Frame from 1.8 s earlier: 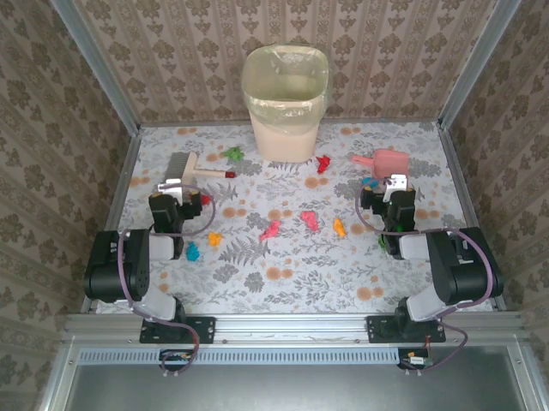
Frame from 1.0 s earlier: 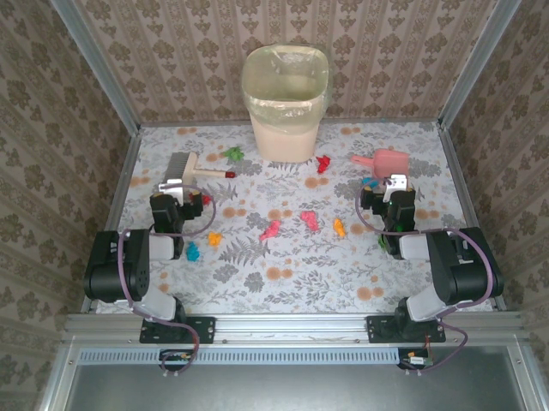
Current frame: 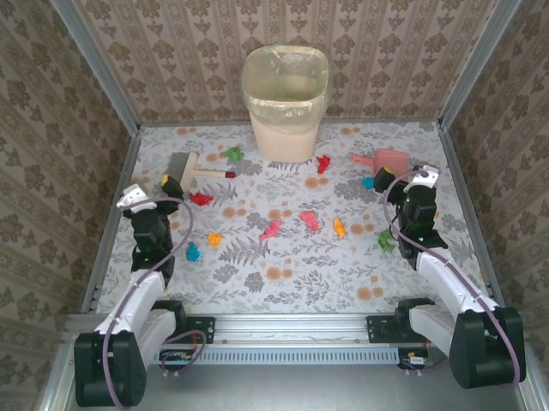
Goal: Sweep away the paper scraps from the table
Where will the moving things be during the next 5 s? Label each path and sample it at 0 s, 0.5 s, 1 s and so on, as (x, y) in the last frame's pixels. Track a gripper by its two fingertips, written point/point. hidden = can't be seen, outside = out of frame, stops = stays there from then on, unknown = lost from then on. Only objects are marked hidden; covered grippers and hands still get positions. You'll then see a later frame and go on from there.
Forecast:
beige hand brush: (192, 170) (192, 170) (192, 170) (192, 170) (192, 170) (192, 170) (191, 171) (189, 170) (188, 163) (197, 168) (212, 182)
robot's left gripper: (136, 192)/(164, 177) (141, 205)/(160, 182) (167, 195)/(188, 172) (192, 179)/(203, 161) (199, 175)/(206, 161) (199, 182)/(206, 169) (200, 181)/(204, 173) (200, 178)/(201, 175) (199, 170)/(201, 167) (195, 163)/(196, 159) (217, 179)/(219, 175)
robot's right gripper: (387, 169)/(417, 179) (369, 171)/(392, 187) (319, 203)/(343, 204) (314, 205)/(337, 203) (303, 215)/(326, 208) (300, 218)/(322, 209) (299, 219)/(322, 210) (299, 219)/(322, 209) (300, 218)/(322, 208) (300, 217)/(323, 207) (297, 214)/(318, 204)

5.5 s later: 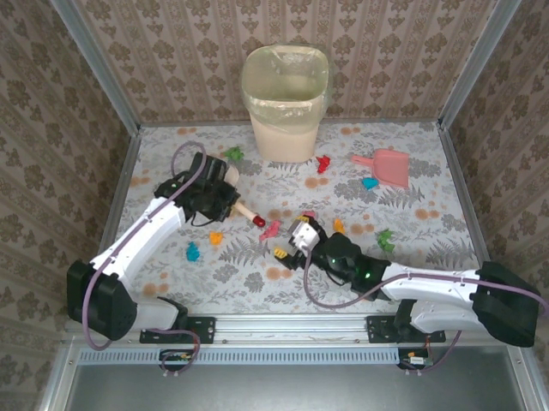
beige hand brush: (227, 195) (244, 209) (250, 213) (252, 215) (253, 215) (253, 214) (254, 212) (256, 212) (268, 200) (281, 188) (326, 177)
robot's left gripper: (234, 205)/(236, 201) (251, 223)/(254, 219) (257, 228)/(260, 225) (258, 227)/(260, 223) (259, 227)/(261, 224) (260, 226)/(263, 223) (261, 225)/(264, 222) (260, 227)/(264, 219) (249, 211)/(271, 190) (217, 186)/(245, 186) (249, 178)/(276, 190)
robot's right gripper: (276, 246)/(293, 222) (268, 254)/(281, 230) (269, 248)/(278, 232) (268, 247)/(276, 232) (272, 242)/(278, 232) (272, 242)/(279, 231) (273, 240)/(278, 233) (274, 238)/(278, 232) (290, 224)/(295, 219) (312, 209)/(318, 206) (349, 193)/(356, 192)

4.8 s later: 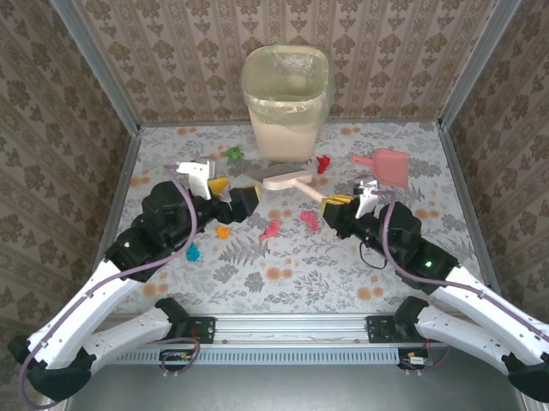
beige hand brush: (289, 181) (376, 173) (423, 176) (435, 182) (430, 181) (427, 181) (416, 173) (400, 159) (384, 161) (381, 165) (382, 170)
robot's left gripper: (228, 181)/(256, 187) (285, 174)/(312, 190) (331, 147)/(353, 158) (338, 158)/(357, 155) (345, 153)/(360, 147) (349, 157)/(362, 151) (348, 163)/(361, 156) (350, 162)/(361, 156) (352, 163)/(362, 157) (352, 169)/(363, 163) (352, 168)/(362, 163)
robot's right gripper: (324, 200)/(329, 198) (401, 201)/(409, 202) (418, 201)/(425, 205) (426, 206)/(433, 211) (420, 205)/(427, 209) (420, 205)/(427, 209) (413, 198)/(420, 202) (408, 162)/(413, 167) (392, 163)/(397, 167) (392, 170)/(397, 174) (393, 176)/(398, 180)

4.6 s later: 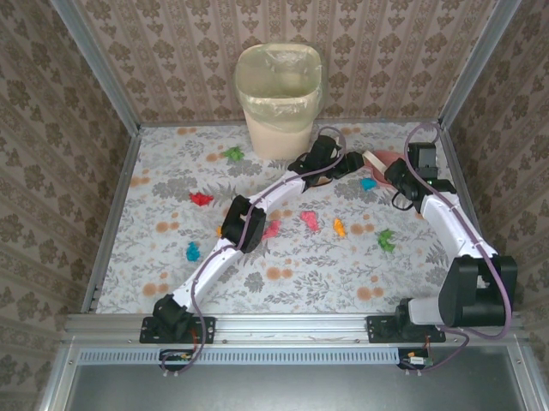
beige hand brush: (381, 166) (383, 171) (384, 177) (390, 180) (404, 180) (417, 180) (379, 178) (337, 180) (279, 196) (259, 200) (248, 203)
pink dustpan: (384, 169) (385, 171) (386, 173) (386, 173) (385, 169) (384, 165) (321, 174) (260, 190) (208, 234) (202, 242) (208, 242)
robot's left gripper: (352, 168)/(363, 163) (352, 167)/(362, 163) (353, 167)/(362, 162) (355, 165)/(359, 163) (358, 160)/(360, 159) (356, 149)/(358, 148) (313, 162)/(315, 160) (208, 190)/(210, 189) (168, 236)/(170, 234) (173, 241)/(176, 239) (179, 238)/(182, 236)
robot's right gripper: (392, 171)/(397, 175) (393, 178)/(398, 182) (397, 186)/(403, 190) (400, 187)/(406, 191) (412, 184)/(418, 189) (428, 196)/(434, 201) (421, 198)/(427, 202) (357, 193)/(362, 195) (303, 199)/(309, 198) (276, 199)/(283, 198) (267, 197)/(274, 196)

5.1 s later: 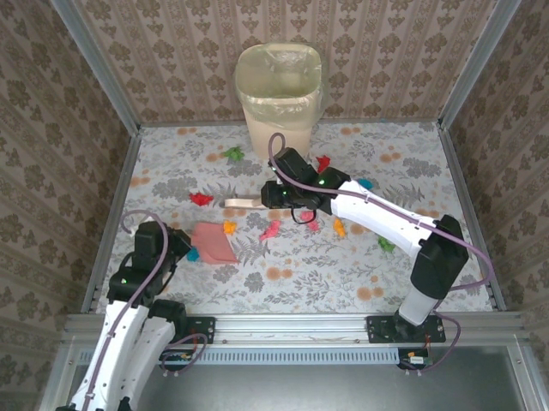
beige hand brush: (246, 203) (243, 209) (239, 215) (237, 219) (242, 212) (248, 204) (236, 210) (232, 209) (237, 195) (262, 180) (316, 185)
pink dustpan: (209, 242) (214, 241) (218, 239) (222, 237) (223, 234) (225, 230) (223, 230) (221, 223) (221, 219) (222, 218) (224, 206)
orange paper scrap: (229, 227) (227, 227) (224, 228) (224, 227) (231, 223) (238, 220) (240, 227) (240, 226) (240, 224) (242, 223) (245, 212)
robot's left gripper: (180, 238)/(183, 236) (186, 240)/(189, 238) (188, 239)/(190, 237) (189, 238)/(191, 236) (189, 239)/(191, 237) (190, 239)/(191, 237) (191, 238)/(192, 236) (190, 234)/(191, 232) (188, 231)/(189, 229) (188, 231)/(189, 229) (190, 224)/(190, 222)
robot's right gripper: (266, 197)/(272, 197) (262, 202)/(268, 203) (257, 207)/(263, 208) (258, 209)/(265, 210) (272, 200)/(278, 201) (267, 194)/(273, 195) (257, 202)/(262, 203) (255, 200)/(260, 202) (260, 195)/(266, 197) (294, 181)/(300, 182) (346, 209)/(353, 209)

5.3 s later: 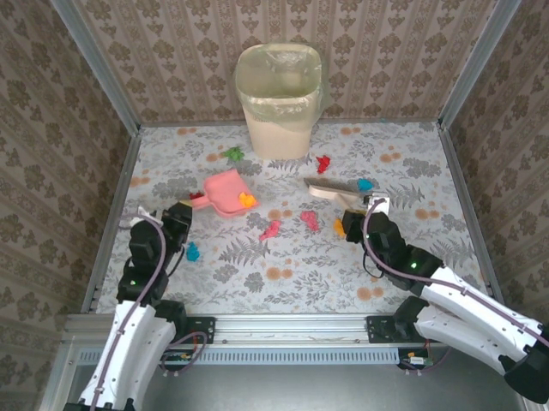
beige hand brush: (335, 193) (336, 193) (337, 192) (338, 192) (338, 191) (338, 191) (332, 194) (327, 196) (328, 192) (317, 180) (297, 199)
pink dustpan: (226, 194) (232, 136) (239, 78) (246, 46) (256, 53) (265, 61) (227, 74) (218, 147) (238, 214) (241, 250) (238, 250)
orange paper scrap: (247, 199) (255, 145) (262, 90) (267, 57) hidden hidden hidden hidden hidden hidden hidden
robot's left gripper: (187, 206)/(188, 204) (179, 147)/(180, 144) (189, 75)/(189, 72) (226, 36)/(228, 35) (246, 36)/(249, 36) (236, 48)/(239, 47) (180, 64)/(182, 62) (170, 152)/(172, 149) (197, 206)/(199, 204) (205, 241)/(206, 239) (202, 247)/(204, 245)
robot's right gripper: (348, 211)/(355, 212) (353, 215)/(359, 215) (351, 213)/(358, 213) (351, 213)/(357, 214) (350, 212)/(357, 213) (350, 212)/(357, 213) (346, 215)/(352, 215) (342, 216)/(348, 216) (348, 214)/(354, 214) (339, 191)/(346, 192) (310, 200)/(317, 202)

